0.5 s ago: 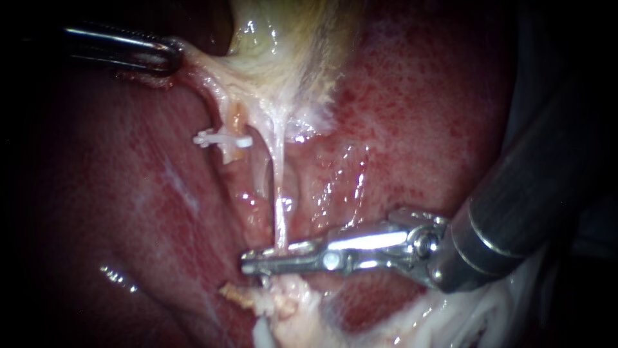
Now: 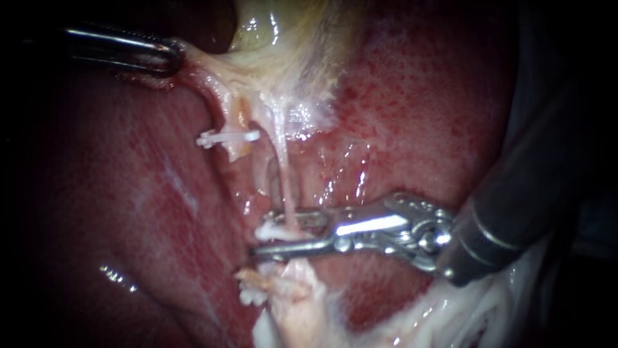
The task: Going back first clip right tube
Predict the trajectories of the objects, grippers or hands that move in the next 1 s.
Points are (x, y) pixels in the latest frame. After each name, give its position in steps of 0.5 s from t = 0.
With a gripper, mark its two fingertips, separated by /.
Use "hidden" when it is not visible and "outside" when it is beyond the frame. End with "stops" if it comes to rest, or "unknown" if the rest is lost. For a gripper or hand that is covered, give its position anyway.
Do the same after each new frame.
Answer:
right gripper: (267, 216)/(251, 254) (313, 180)/(306, 238) (365, 176)/(364, 239)

